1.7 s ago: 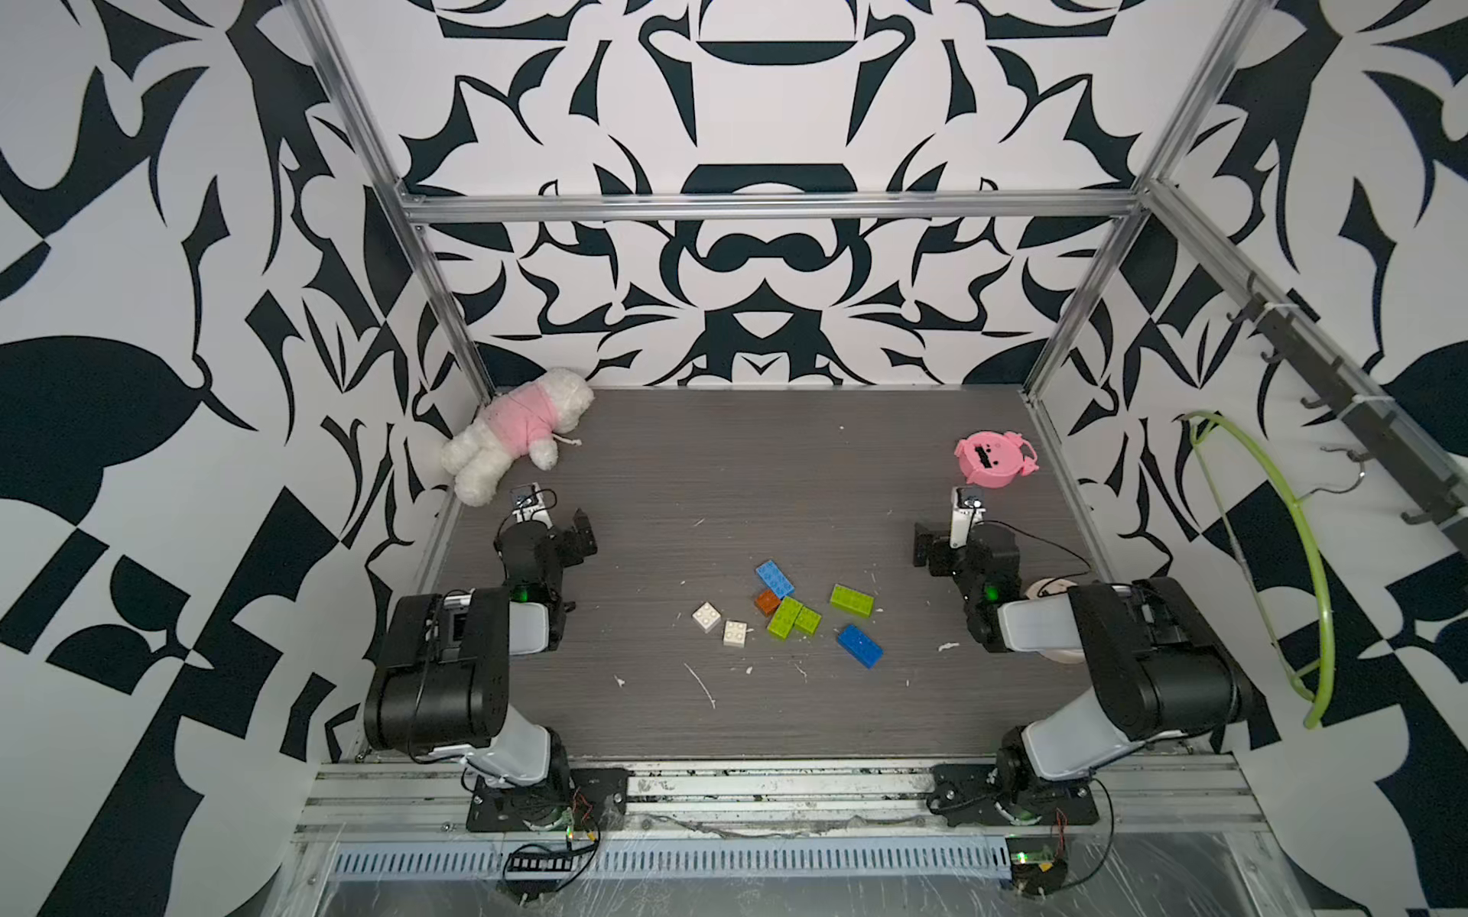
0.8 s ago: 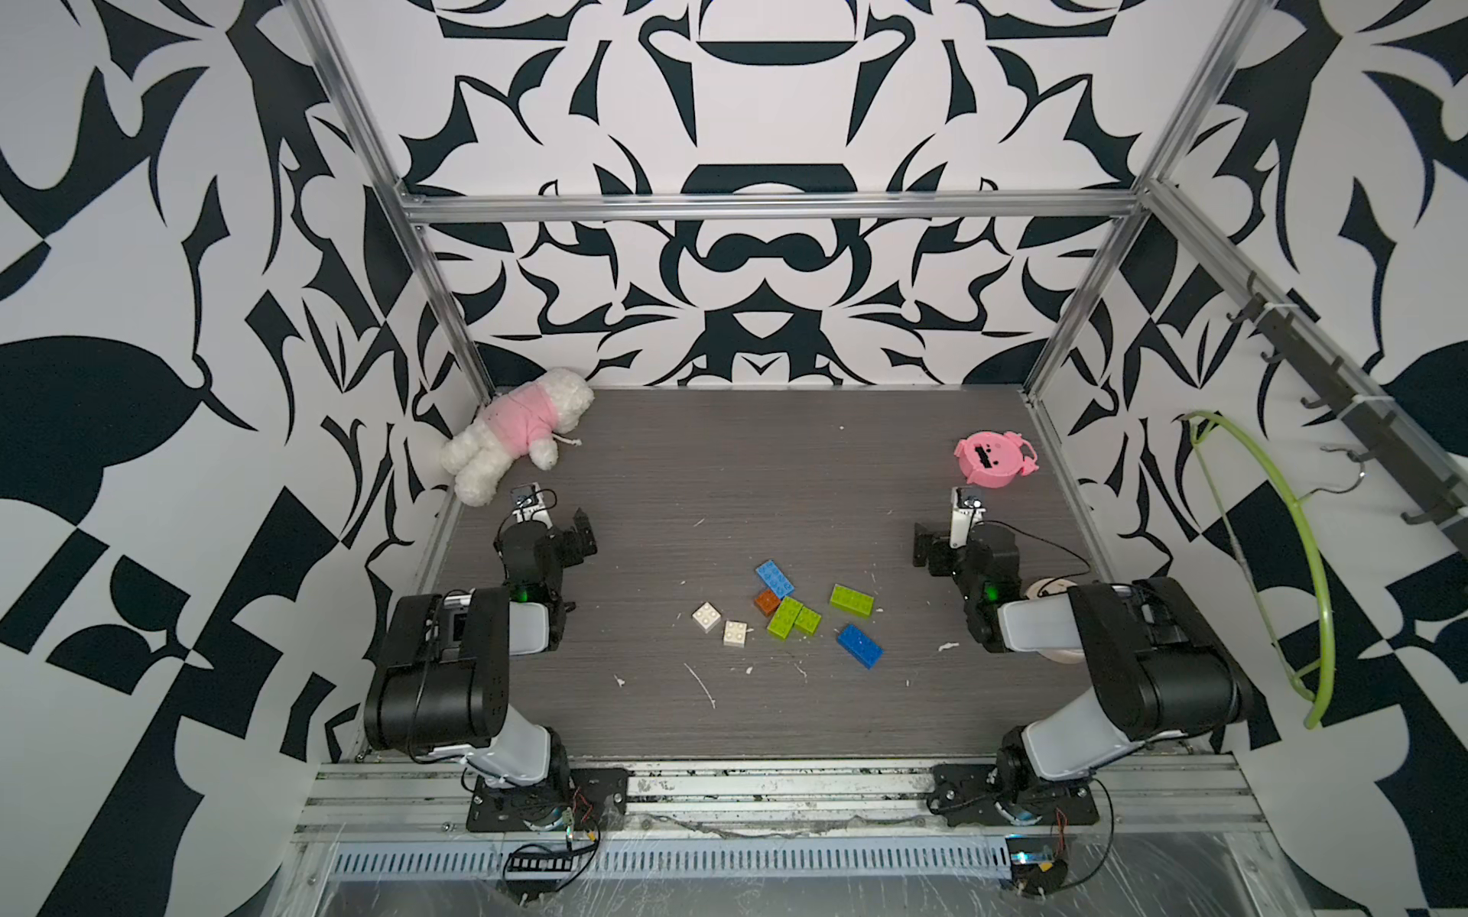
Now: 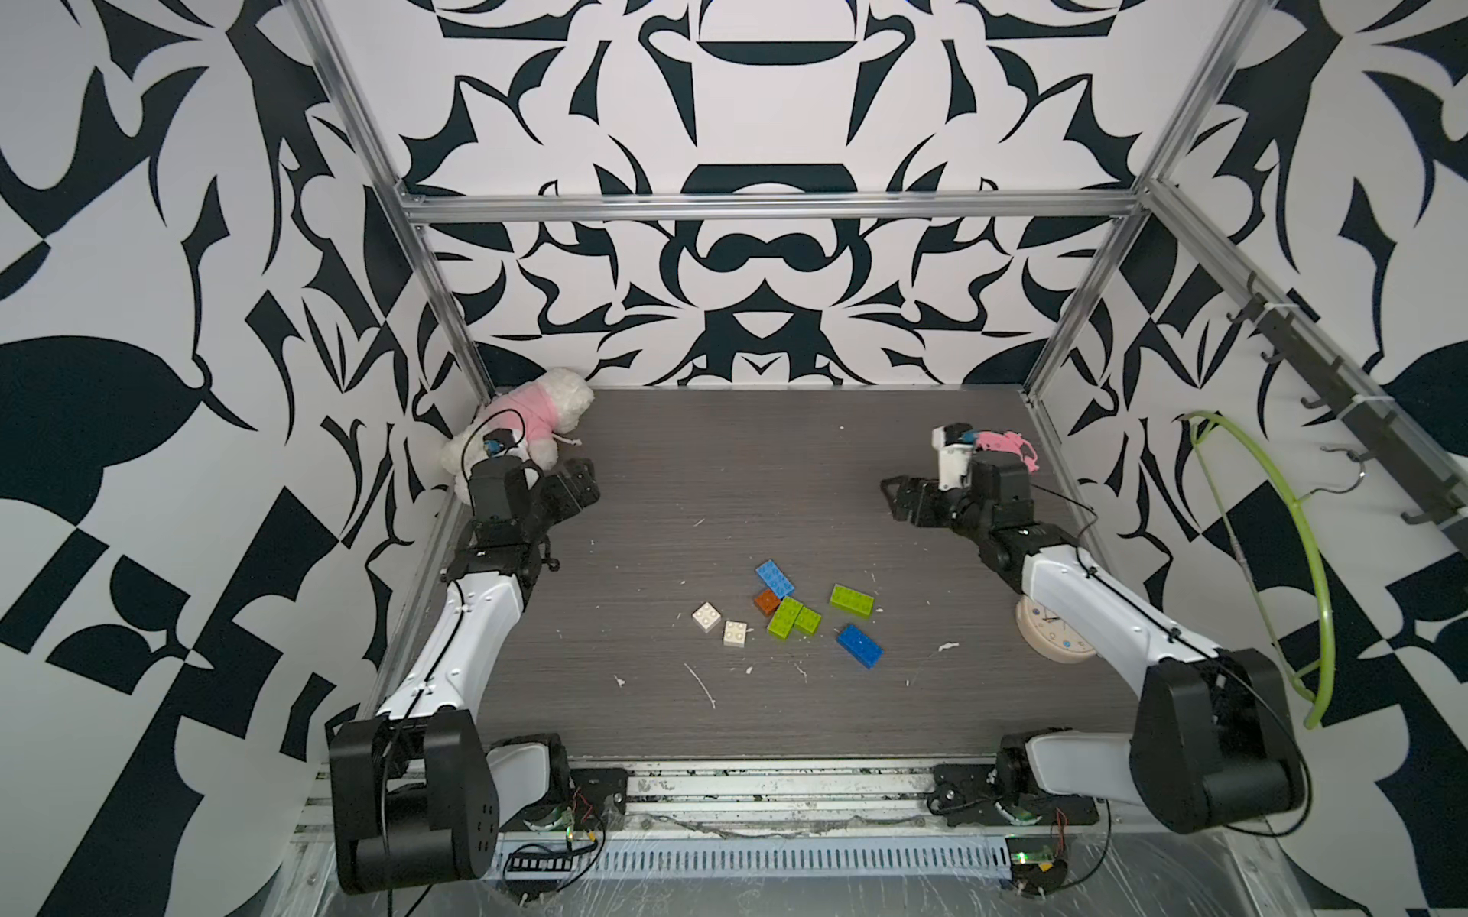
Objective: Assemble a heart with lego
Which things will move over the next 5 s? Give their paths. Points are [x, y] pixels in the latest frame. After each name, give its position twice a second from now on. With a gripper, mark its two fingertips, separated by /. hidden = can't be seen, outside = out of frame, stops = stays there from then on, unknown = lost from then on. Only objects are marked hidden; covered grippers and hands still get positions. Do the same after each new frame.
light blue lego brick: [775, 578] hidden hidden hidden [778, 578] [791, 619] hidden [807, 594] [780, 577] hidden hidden
small orange lego brick: [766, 601] [767, 602] [768, 603] [768, 603] [768, 603] [768, 603] [768, 603] [768, 603] [737, 608] stops
long green lego brick: [784, 617] [784, 617] [784, 617] [784, 617] [784, 617] [784, 617] [801, 609] hidden [828, 591] stops
small green lego brick: [807, 621] [807, 621] [807, 621] [808, 622] [809, 623] hidden hidden [858, 610] stops
robot's left gripper: [541, 487]/[592, 463] [619, 538]/[664, 517] [634, 550]/[680, 530] stops
robot's right gripper: [884, 485]/[923, 487] [787, 583]/[811, 572] [758, 578]/[779, 566] [767, 580]/[782, 571] [771, 578]/[782, 570] [788, 619]/[799, 612] [801, 631]/[813, 623] [818, 603]/[830, 597] [775, 595]/[782, 590] [772, 570]/[785, 562] [734, 541]/[768, 526]

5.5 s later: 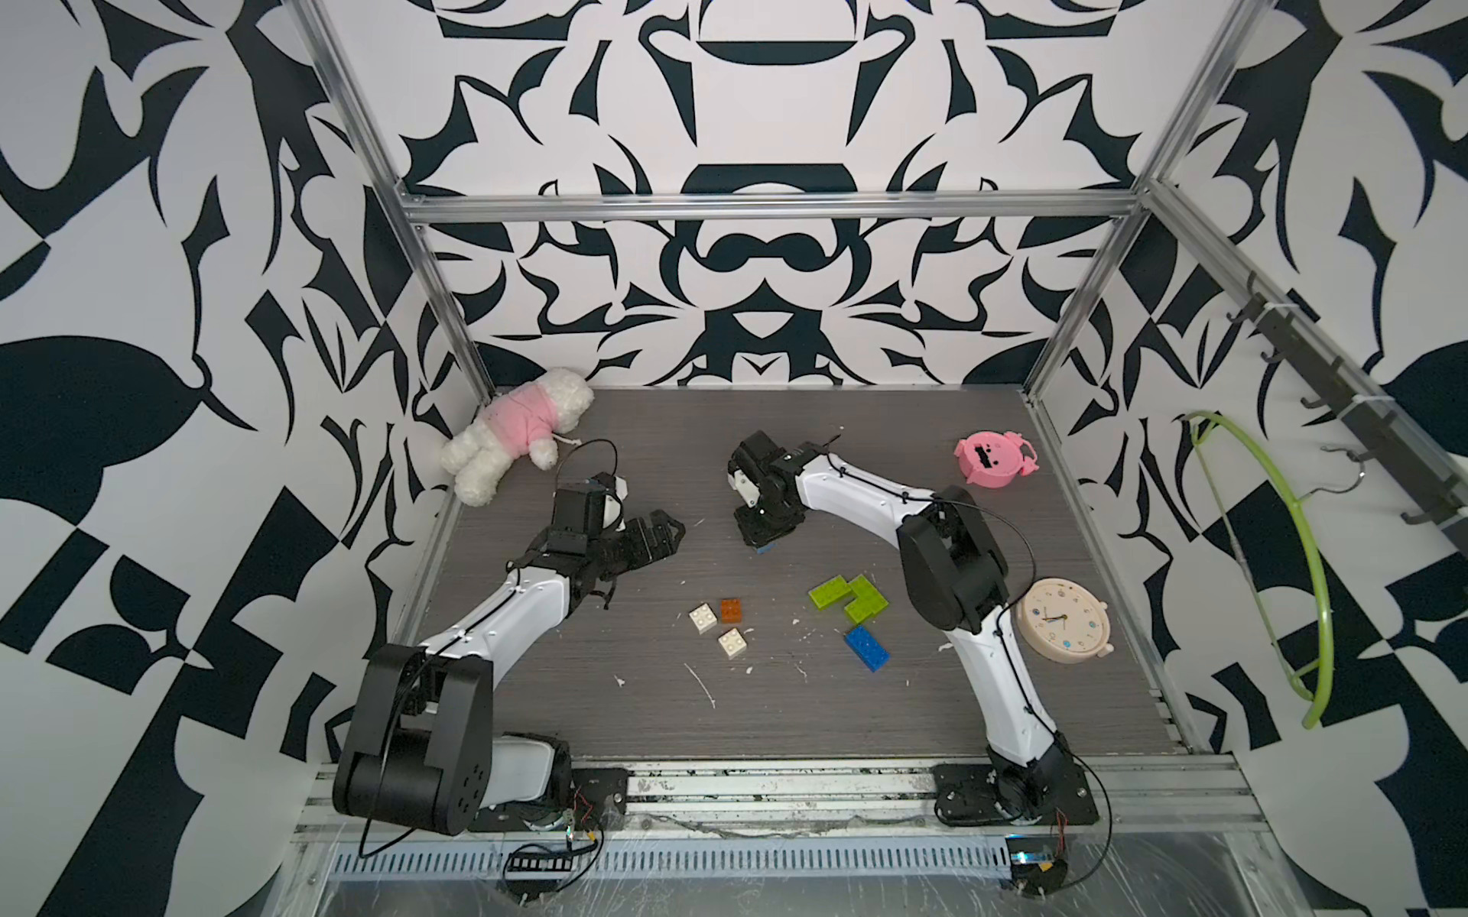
light blue lego brick: hidden [752, 449] [739, 442] [740, 445] [739, 447] [736, 448] [730, 458] [743, 495] [768, 535] stops
robot's left gripper: [640, 549]/[683, 530] [686, 499]/[716, 484] [713, 451]/[734, 437] [729, 422]/[742, 412] [724, 438]/[739, 425] [733, 436]/[742, 425] [725, 445]/[735, 436] [740, 498]/[757, 492] [750, 526]/[780, 515] [681, 498]/[715, 478] [661, 526]/[694, 506]
robot's right gripper: [744, 537]/[757, 531] [747, 456]/[751, 461] [733, 445]/[731, 452] [735, 449]/[732, 456] [735, 452]/[733, 459] [729, 455]/[727, 463] [745, 453]/[742, 471] [816, 492]/[843, 496] [810, 564]/[840, 559] [767, 541]/[798, 533] [752, 533]/[780, 529]

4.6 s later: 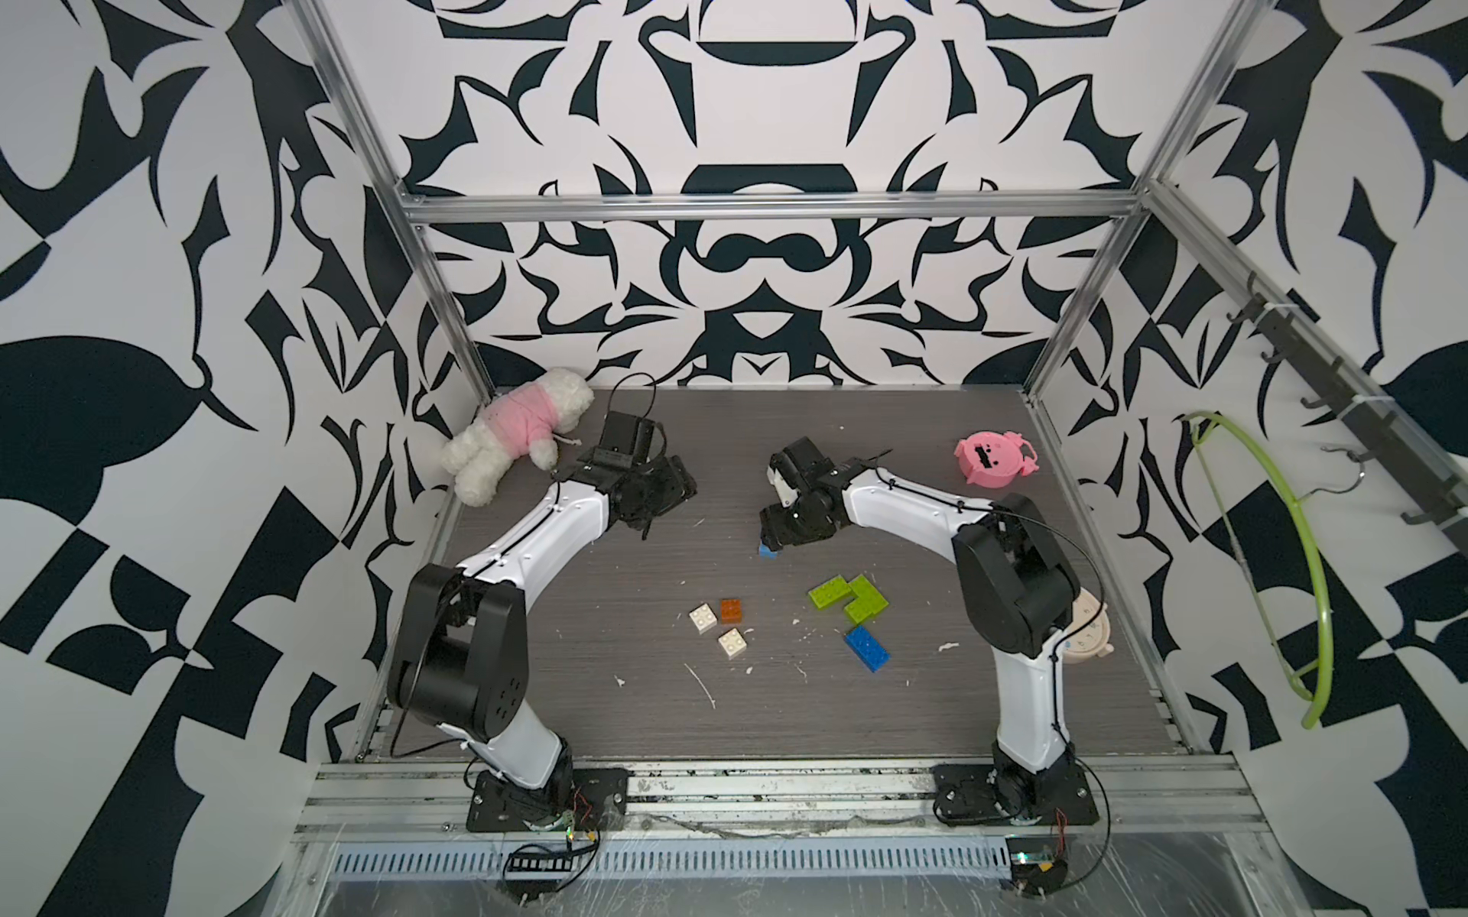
light blue lego brick: [771, 539] [771, 539] [760, 549] [739, 569] hidden hidden hidden [757, 566] [752, 578] stops
robot's left gripper: [664, 506]/[698, 485] [662, 524]/[695, 504] [659, 527]/[693, 508] [635, 537]/[668, 517] stops
robot's right gripper: [762, 536]/[793, 530] [753, 534]/[777, 530] [762, 533]/[775, 530] [730, 577]/[741, 568] [730, 611]/[739, 599] [725, 607]/[734, 595] [742, 582]/[753, 573] [745, 573]/[755, 564] [748, 578]/[758, 568] [745, 588]/[755, 579] [744, 591]/[754, 581]

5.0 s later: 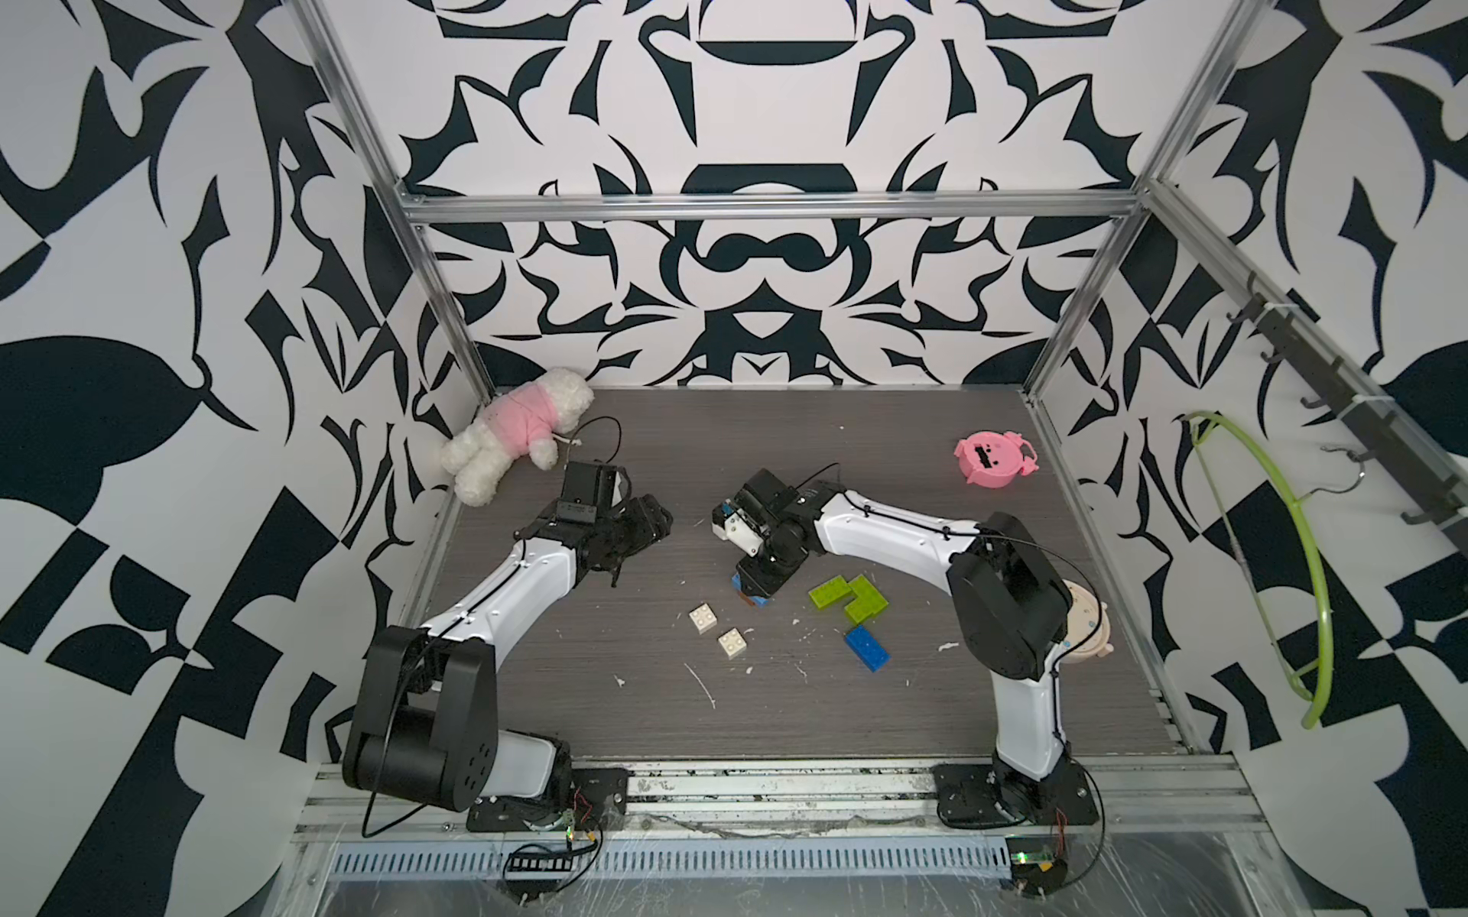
dark blue lego brick: [867, 646] [867, 646] [867, 646] [867, 646] [867, 646] [867, 647] [867, 649] [850, 632] [791, 595] [752, 574] [750, 571]
robot's left gripper: [639, 538]/[672, 518] [640, 538]/[672, 519] [642, 539]/[674, 519] [645, 542]/[676, 522] [663, 532]/[692, 514] [683, 533]/[711, 518] [682, 539]/[710, 524] [682, 537]/[710, 522] [682, 546]/[709, 530] [678, 546]/[705, 529] [694, 556]/[719, 539]
robot's right gripper: [744, 591]/[754, 581] [744, 588]/[754, 579] [742, 587]/[752, 577] [744, 594]/[764, 578] [815, 615]/[837, 600] [851, 645]/[874, 635] [855, 648]/[875, 640] [854, 648]/[870, 642] [765, 563]/[778, 554] [737, 570]/[749, 561] [734, 571]/[745, 562]

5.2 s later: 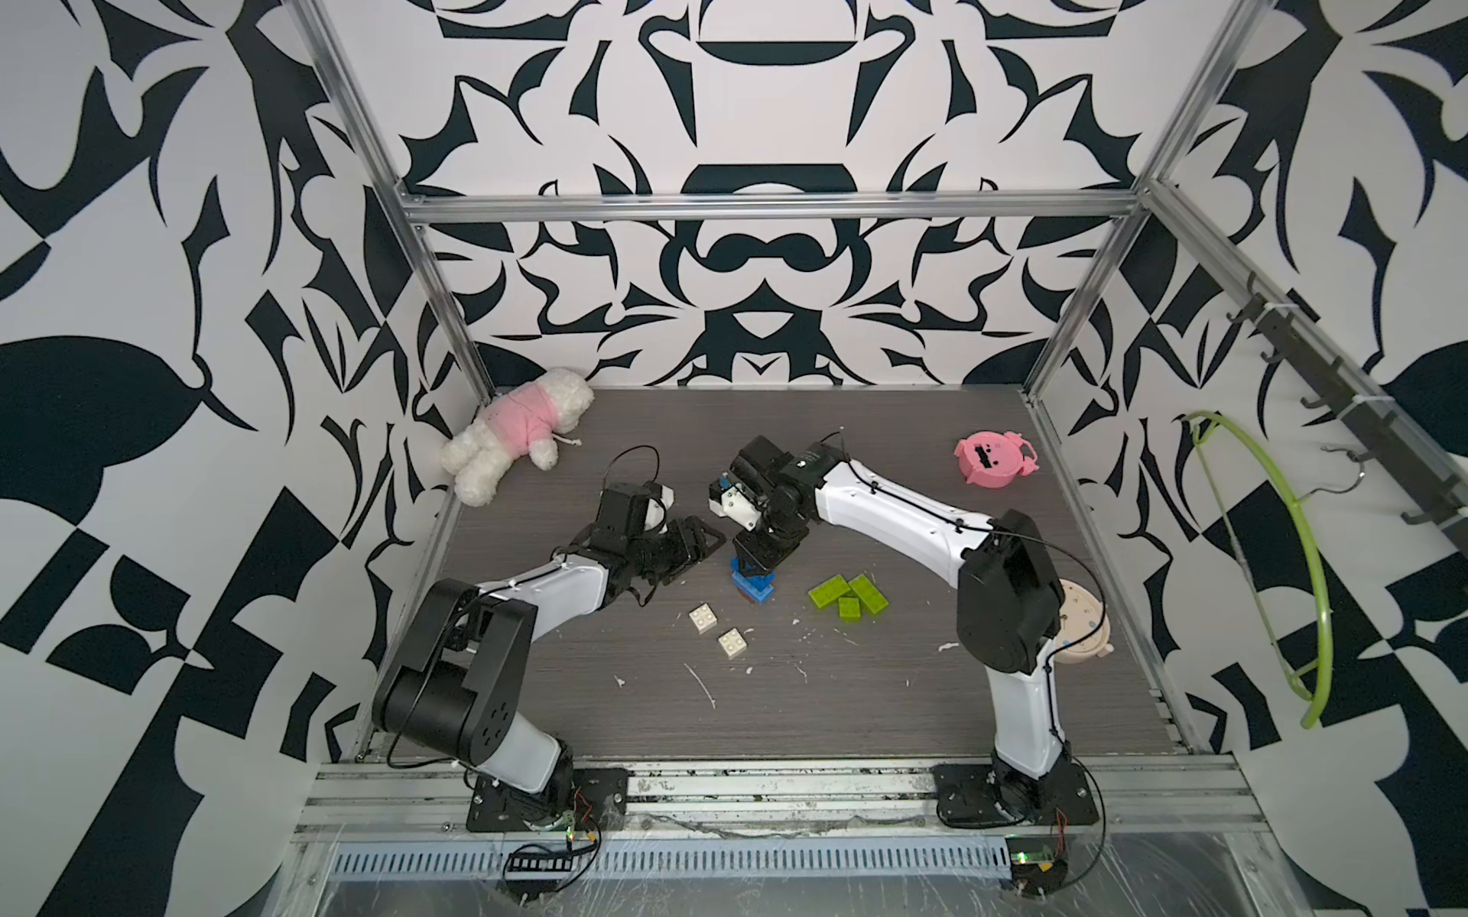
robot's left gripper: [701, 556]/[725, 539] [719, 565]/[742, 549] [730, 566]/[749, 552] [727, 575]/[745, 561] [728, 574]/[745, 561] [729, 574]/[746, 561] [724, 576]/[742, 563] [698, 570]/[715, 556] [684, 561]/[704, 547] stops

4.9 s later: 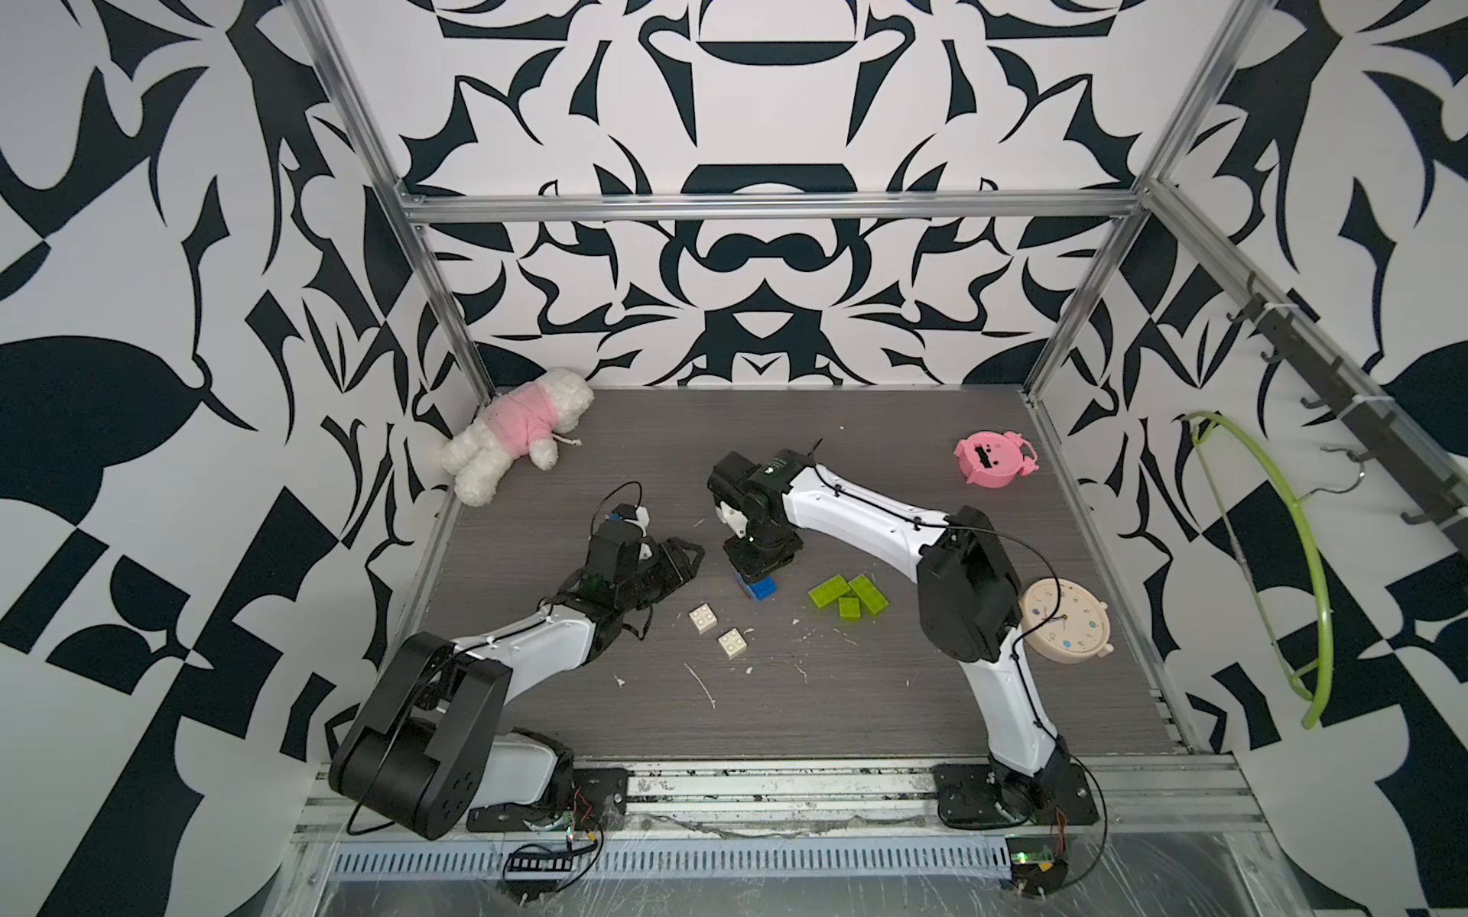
robot's left gripper: [684, 565]/[703, 551] [683, 567]/[702, 553] [683, 567]/[702, 553] [683, 570]/[703, 556] [686, 567]/[706, 553] [686, 567]/[706, 553] [687, 566]/[707, 553] [687, 564]/[707, 550] [687, 563]/[707, 549] [700, 549]/[719, 537] [725, 560]/[740, 550]
robot's right gripper: [745, 576]/[759, 568] [749, 571]/[762, 564] [746, 571]/[760, 565] [746, 570]/[760, 563] [746, 560]/[759, 554] [746, 564]/[760, 557] [747, 572]/[761, 566] [748, 574]/[762, 567] [748, 577]/[762, 571] [759, 557]/[782, 548] [775, 589]/[788, 584]

